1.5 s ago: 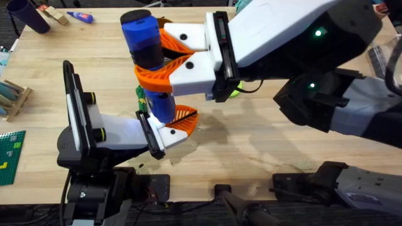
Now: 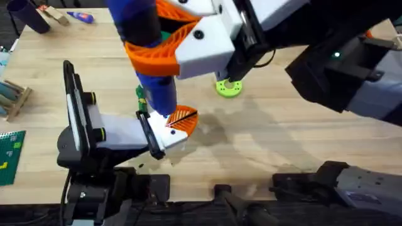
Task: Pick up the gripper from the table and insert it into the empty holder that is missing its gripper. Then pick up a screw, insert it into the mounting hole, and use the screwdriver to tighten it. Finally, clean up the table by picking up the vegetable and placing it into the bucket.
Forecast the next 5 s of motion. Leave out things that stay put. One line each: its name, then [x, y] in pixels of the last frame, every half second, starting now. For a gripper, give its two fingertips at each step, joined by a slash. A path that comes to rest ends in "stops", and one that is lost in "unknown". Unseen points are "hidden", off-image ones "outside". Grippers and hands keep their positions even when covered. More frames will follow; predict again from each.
blue and black electric screwdriver: [144, 45] [144, 45] [139, 51] [134, 55] [134, 57] [134, 58] [134, 60] [134, 61] [134, 62] [134, 62] [125, 45]
right gripper: [127, 50]/[128, 17] [126, 50]/[126, 18] [123, 59]/[122, 29] [120, 67]/[119, 39] [121, 67]/[119, 40] [121, 68]/[119, 41] [121, 70]/[119, 43] [121, 72]/[119, 45] [122, 73]/[119, 46] [122, 73]/[119, 46] [111, 59]/[108, 30]

